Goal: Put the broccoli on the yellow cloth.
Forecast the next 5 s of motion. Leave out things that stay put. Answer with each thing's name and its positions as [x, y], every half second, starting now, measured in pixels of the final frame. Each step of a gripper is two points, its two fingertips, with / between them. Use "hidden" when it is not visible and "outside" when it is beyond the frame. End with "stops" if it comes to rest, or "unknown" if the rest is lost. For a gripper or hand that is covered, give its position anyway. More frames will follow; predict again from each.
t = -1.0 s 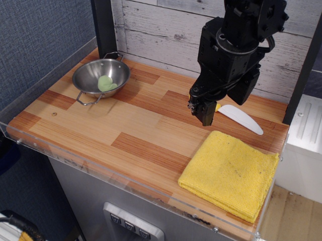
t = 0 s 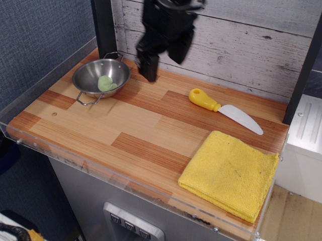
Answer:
light green toy broccoli: [106, 84] [106, 84] [106, 84] [106, 84] [106, 84] [106, 86] [106, 86] [103, 58] [131, 40] [174, 70] [220, 112]
black robot gripper: [151, 80]/[179, 63] [120, 75]/[144, 58] [89, 69]/[110, 53] [90, 80]/[109, 63] [102, 91]/[120, 77] [106, 90]/[116, 85] [106, 90]/[114, 86] [103, 63]/[110, 59] [130, 44]/[138, 42] [174, 75]/[182, 72] [220, 118]/[228, 114]

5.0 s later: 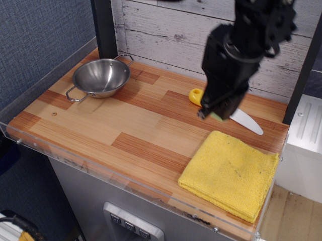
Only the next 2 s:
light green toy broccoli: [220, 112] [230, 153] [222, 169] [217, 170] [216, 170]
black robot gripper: [220, 118]/[228, 114] [232, 162]/[239, 156] [224, 179]/[232, 174] [214, 181]/[239, 162] [210, 171]/[241, 149]

